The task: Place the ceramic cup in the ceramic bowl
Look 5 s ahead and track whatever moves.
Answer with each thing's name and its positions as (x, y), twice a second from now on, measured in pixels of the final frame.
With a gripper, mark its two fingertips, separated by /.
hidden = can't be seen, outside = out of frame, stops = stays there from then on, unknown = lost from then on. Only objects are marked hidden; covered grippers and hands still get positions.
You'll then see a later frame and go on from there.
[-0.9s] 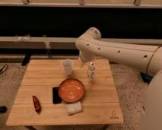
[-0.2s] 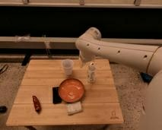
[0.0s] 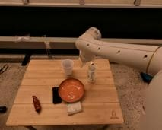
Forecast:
translucent white cup: (68, 67) (68, 67) (68, 67) (68, 67) (68, 67) (68, 67) (68, 67) (68, 67) (69, 67) (71, 64) (72, 70)
robot's right gripper: (80, 67)/(92, 60) (80, 67)/(92, 60) (80, 67)/(92, 60) (78, 66)/(90, 59) (66, 68)/(76, 59) (61, 67)/(70, 59) (59, 69)/(67, 61) (60, 74)/(67, 65) (63, 72)/(67, 68) (66, 67)/(67, 66) (66, 63)/(66, 63)

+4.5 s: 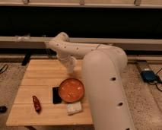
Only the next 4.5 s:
translucent white cup: (71, 64) (72, 70) (73, 76) (73, 80) (72, 83) (71, 86) (68, 87) stops
robot's right gripper: (66, 67)/(67, 66) (66, 63)/(66, 63) (69, 76)/(70, 75) (70, 86)/(70, 85) (68, 89)/(69, 85) (62, 96)/(69, 82) (61, 96)/(69, 80) (59, 90)/(69, 74) (60, 84)/(72, 70) (61, 83)/(73, 70)

